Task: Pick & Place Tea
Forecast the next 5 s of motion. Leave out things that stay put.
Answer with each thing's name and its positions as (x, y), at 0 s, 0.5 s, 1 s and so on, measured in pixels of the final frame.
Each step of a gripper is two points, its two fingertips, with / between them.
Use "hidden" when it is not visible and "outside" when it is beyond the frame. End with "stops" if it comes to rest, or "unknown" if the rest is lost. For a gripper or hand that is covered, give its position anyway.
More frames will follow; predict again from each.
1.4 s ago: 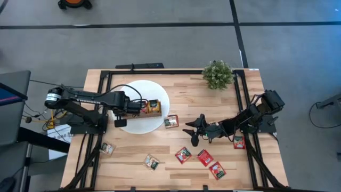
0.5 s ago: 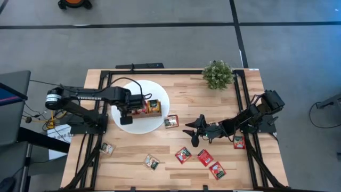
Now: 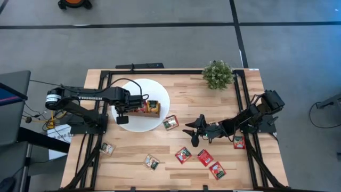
robot's left gripper: (122, 109)/(122, 109) (125, 107)/(125, 107) (128, 103)/(128, 105) (130, 97)/(131, 101) (156, 125)/(157, 128) (172, 157)/(172, 158) (177, 155)/(177, 155) (178, 153)/(178, 153) (173, 148)/(173, 148) (174, 153)/(174, 154) (174, 153)/(174, 153)
robot's right gripper: (183, 130)/(185, 125) (183, 130)/(185, 125) (183, 130)/(185, 125) (183, 131)/(185, 127) (184, 141)/(184, 136) (192, 154)/(193, 150) (189, 155)/(190, 152) (188, 157)/(188, 155) (188, 150)/(188, 149) (183, 155)/(184, 151) (184, 149)/(184, 149)

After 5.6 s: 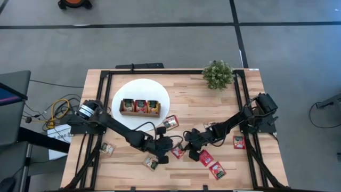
red tea packet: (178, 151) (167, 158) (155, 165) (157, 159) (159, 154) (161, 151) (159, 148) (154, 134) (147, 113) (141, 106) (140, 106)
robot's left gripper: (173, 144)/(173, 144) (175, 142)/(174, 149) (157, 150)/(157, 157) (159, 152)/(158, 157) (161, 145)/(161, 150) (160, 143)/(161, 150) (158, 145)/(159, 147) (153, 130)/(153, 130) (148, 104)/(148, 104) (138, 102)/(138, 102) (140, 107)/(140, 107)

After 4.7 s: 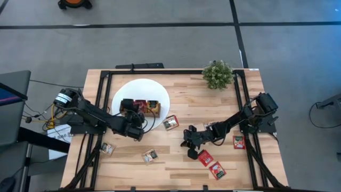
beige tea packet: (211, 127) (211, 127) (211, 127) (211, 127) (211, 127) (211, 127) (211, 127) (211, 127) (209, 127) (205, 130) (200, 131)
robot's left gripper: (139, 104)/(139, 104) (140, 108)/(141, 109) (143, 104)/(144, 109) (139, 103)/(139, 105) (148, 107)/(148, 107) (158, 137)/(158, 137) (165, 142)/(165, 142) (166, 142)/(166, 142) (166, 142)/(166, 142) (168, 138)/(169, 139) (182, 130)/(183, 136)
robot's right gripper: (181, 145)/(181, 145) (181, 145)/(181, 145) (181, 145)/(181, 145) (181, 145)/(181, 145) (182, 140)/(182, 140) (201, 133)/(201, 133) (217, 129)/(218, 125) (218, 129)/(222, 125) (212, 128)/(215, 126) (209, 126)/(209, 126) (202, 129)/(202, 129)

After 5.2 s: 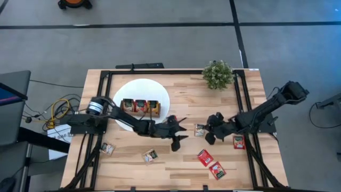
beige tea packet: (200, 131) (199, 131) (199, 133) (199, 135) (199, 136) (199, 136) (198, 135) (199, 136) (191, 134) (190, 132) hidden
robot's left gripper: (187, 130)/(188, 136) (196, 137)/(196, 138) (195, 133)/(195, 133) (192, 129)/(192, 129) (194, 125)/(196, 130) (195, 136)/(195, 141) (194, 135)/(195, 138) (191, 133)/(192, 135) (195, 126)/(197, 132) (196, 127)/(198, 135) (197, 128)/(198, 134)
robot's right gripper: (203, 128)/(203, 127) (204, 127)/(206, 123) (203, 130)/(205, 127) (205, 128)/(205, 128) (201, 131)/(201, 131) (205, 134)/(206, 132) (201, 138)/(204, 133) (204, 135)/(204, 134) (202, 132)/(202, 132) stops

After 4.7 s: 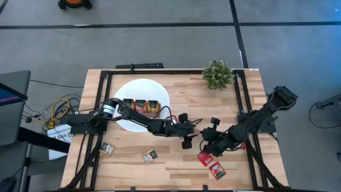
beige tea packet: (190, 132) hidden hidden hidden (127, 107) stops
robot's left gripper: (196, 127)/(197, 135) (198, 130)/(198, 133) (188, 128)/(188, 128) (153, 115)/(153, 115) (135, 107)/(135, 107) (135, 105)/(135, 105) (132, 104)/(132, 104) (131, 102)/(131, 102) (129, 96)/(131, 99) (150, 108)/(151, 110) (175, 129)/(175, 129)
robot's right gripper: (200, 132)/(200, 132) (200, 133)/(200, 133) (200, 134)/(201, 130) (200, 137)/(202, 130) (198, 134)/(199, 128) (196, 136)/(198, 130) (197, 137)/(198, 131) (196, 137)/(198, 131) (196, 138)/(198, 132) (196, 138)/(197, 132) (211, 160)/(211, 157)

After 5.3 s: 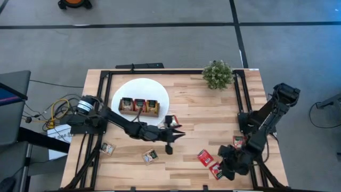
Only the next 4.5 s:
red tea packet with white print: (205, 158) (205, 158) (205, 158) (205, 158) (204, 157) (199, 155) (194, 154) (191, 153) stops
red tea packet: (217, 171) (217, 171) (216, 169) (215, 169) (214, 166) (210, 160) (207, 155) (204, 153) (201, 151) (202, 150)
robot's left gripper: (185, 133)/(185, 134) (192, 138)/(192, 139) (193, 136)/(193, 137) (194, 146)/(194, 146) (204, 153)/(204, 154) (204, 153)/(204, 154) (202, 154)/(201, 154) (202, 152)/(202, 152) (202, 144)/(201, 146) (201, 142)/(200, 150)
robot's right gripper: (219, 168)/(219, 166) (213, 171)/(217, 168) (209, 167)/(212, 165) (226, 183)/(227, 180) (221, 179)/(223, 176) (216, 160)/(217, 158) (215, 162)/(216, 161) (208, 159)/(211, 156) (211, 150)/(211, 150) (213, 145)/(213, 145)

